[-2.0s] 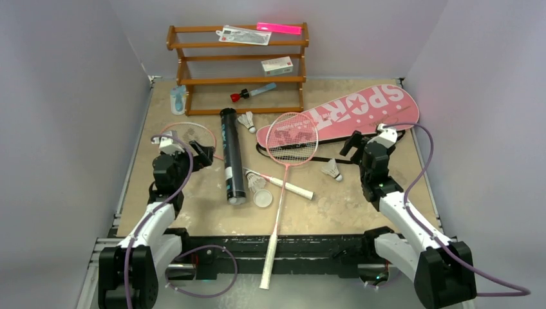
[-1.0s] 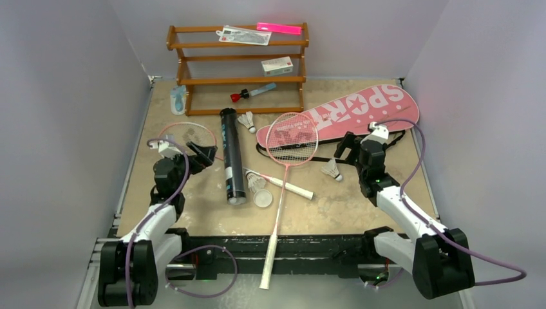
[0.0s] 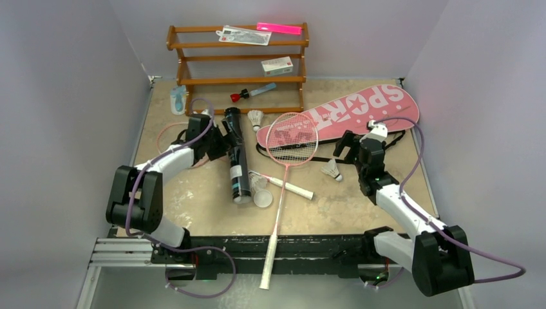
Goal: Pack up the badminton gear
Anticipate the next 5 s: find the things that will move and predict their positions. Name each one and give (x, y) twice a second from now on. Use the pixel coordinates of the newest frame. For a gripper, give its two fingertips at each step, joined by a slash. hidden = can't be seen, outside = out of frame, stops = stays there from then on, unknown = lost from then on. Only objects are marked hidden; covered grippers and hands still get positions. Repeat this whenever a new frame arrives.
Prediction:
black shuttlecock tube: (236, 155) (234, 153) (218, 143) (212, 168) (207, 194) (206, 195) (206, 196) (204, 194) (197, 173) (199, 164) (198, 164)
robot's left gripper: (226, 152)/(243, 143) (232, 154)/(245, 148) (207, 141)/(216, 128) (195, 185)/(201, 169) (194, 206)/(203, 183) (197, 202)/(206, 178) (198, 205)/(207, 183) (200, 204)/(206, 189) (193, 178)/(202, 164) (193, 166)/(206, 154) (190, 168)/(204, 158)
robot's right gripper: (338, 143)/(360, 149) (337, 143)/(359, 149) (326, 141)/(348, 144) (323, 141)/(344, 142) (323, 141)/(344, 142) (323, 141)/(344, 142) (323, 141)/(344, 142) (323, 141)/(344, 142) (322, 142)/(343, 143) (321, 142)/(341, 144) (325, 164)/(346, 166)

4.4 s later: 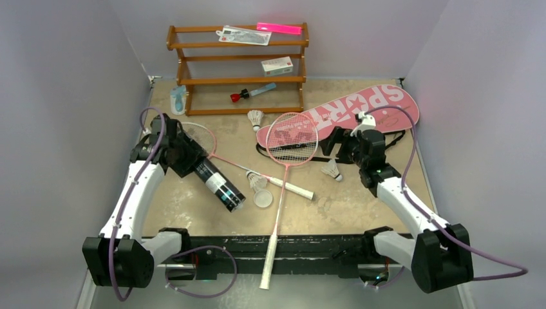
white feather shuttlecock: (333, 170) (333, 171) (333, 171) (331, 172) (330, 173) (327, 175) (324, 187) (328, 195) stops
robot's right gripper: (320, 142)/(341, 144) (325, 158)/(346, 160) (324, 171)/(344, 173) (320, 167)/(340, 167) (315, 167)/(332, 166) (317, 171)/(336, 174) (312, 174)/(328, 177) (318, 178)/(336, 182) (334, 174)/(347, 187) (337, 179)/(343, 196) (336, 180)/(340, 192)

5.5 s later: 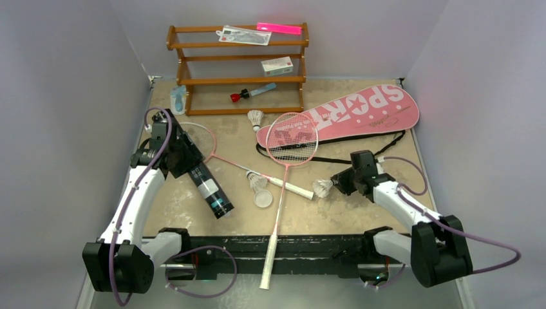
black shuttlecock tube: (197, 165) (199, 167) (198, 173) (196, 180) (197, 190) (200, 197) (199, 190) (197, 190) (196, 193) stops
white feather shuttlecock: (323, 187) (321, 161) (316, 177) (312, 196) (315, 201) stops
white feather shuttlecock: (256, 181) (256, 181) (252, 183) (249, 186) (248, 186) (247, 186) (246, 188) (244, 192) stops
pink racket with white grip: (230, 162) (230, 162) (221, 167) (211, 172) (210, 172) (211, 170) (214, 165) (217, 162) stops
robot's left gripper: (189, 168)/(202, 158) (198, 174)/(210, 162) (206, 181)/(211, 165) (198, 188)/(203, 172) (197, 206)/(202, 190) (201, 206)/(205, 190) (199, 188)/(204, 172) (193, 201)/(202, 181) (184, 186)/(197, 164) (197, 169)/(212, 157) (226, 169)/(241, 168)
robot's right gripper: (333, 178)/(335, 183) (326, 148)/(330, 150) (292, 158)/(295, 157) (316, 182)/(319, 186) (321, 182)/(334, 200) (314, 173)/(336, 174) (298, 177)/(318, 172) (320, 175)/(340, 182) (321, 184)/(334, 197) (319, 188)/(328, 198) (319, 190)/(324, 196)

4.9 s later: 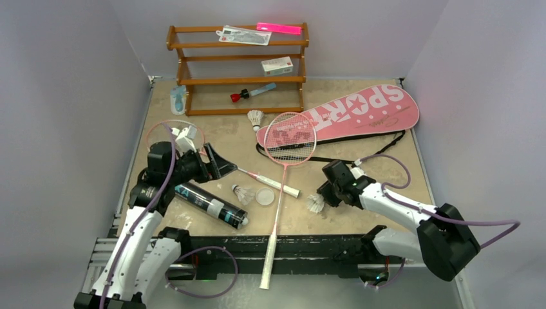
white feather shuttlecock: (317, 201) (319, 192) (321, 183) (318, 179) (318, 179) (318, 178) hidden (306, 163) (289, 182) (287, 189) (286, 197)
robot's left gripper: (221, 169)/(236, 166) (261, 180)/(276, 192) (272, 175)/(288, 190) (254, 175)/(275, 187) (245, 179)/(267, 186) (241, 182)/(263, 189) (237, 182)/(260, 189) (236, 184)/(258, 191) (255, 186)/(271, 201) (276, 192)/(284, 210) (286, 208)/(287, 213)
robot's right gripper: (318, 192)/(324, 198) (316, 174)/(321, 181) (317, 173)/(332, 183) (307, 173)/(321, 180) (308, 180)/(318, 195) (312, 173)/(319, 188) (317, 177)/(319, 183) (302, 171)/(308, 172) (284, 201)/(287, 197) (287, 212)/(287, 208) (288, 215)/(287, 211)

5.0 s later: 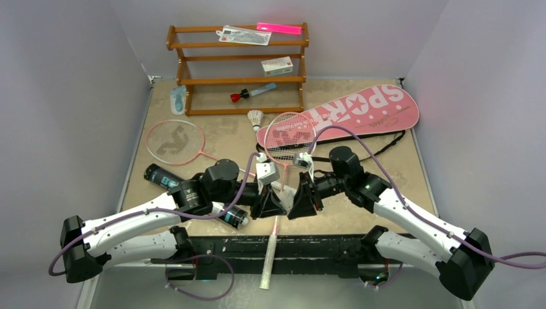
black shuttlecock tube: (196, 196) (196, 196) (196, 196) (196, 196) (196, 196) (196, 196) (196, 196) (197, 196) (197, 194) (199, 187) (201, 182)
white feather shuttlecock: (286, 197) (279, 190) (279, 187) (283, 184) (284, 183) (285, 185) (285, 188) (287, 189) (286, 191) (280, 196) (272, 202)
robot's left gripper: (286, 209)/(287, 212) (280, 193)/(281, 195) (284, 190)/(284, 191) (284, 188)/(286, 190) (260, 180)/(276, 182) (211, 192)/(225, 178) (184, 201)/(201, 181) (191, 207)/(209, 187) (200, 209)/(213, 193) (198, 193)/(210, 178) (203, 194)/(214, 179)
robot's right gripper: (288, 215)/(287, 211) (288, 217)/(290, 200) (286, 201)/(290, 189) (287, 196)/(288, 192) (287, 196)/(290, 193) (288, 197)/(291, 193) (290, 198)/(293, 194) (292, 199)/(295, 195) (293, 201)/(296, 197) (291, 205)/(293, 201) (282, 214)/(283, 210)

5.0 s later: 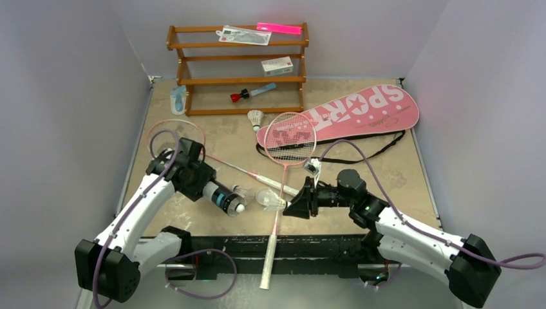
white feather shuttlecock: (273, 201) (260, 212) (250, 219) (250, 217) (251, 215) (250, 217) (249, 218) (248, 218) (247, 218) (250, 217) (253, 217)
robot's right gripper: (283, 212)/(284, 208) (269, 224)/(272, 221) (259, 230)/(262, 226) (256, 226)/(259, 222) (260, 226)/(262, 223) (260, 228)/(263, 225) (258, 230)/(261, 227) (258, 229)/(261, 226) (256, 229)/(260, 226) (258, 227)/(262, 224) (262, 227)/(264, 223)

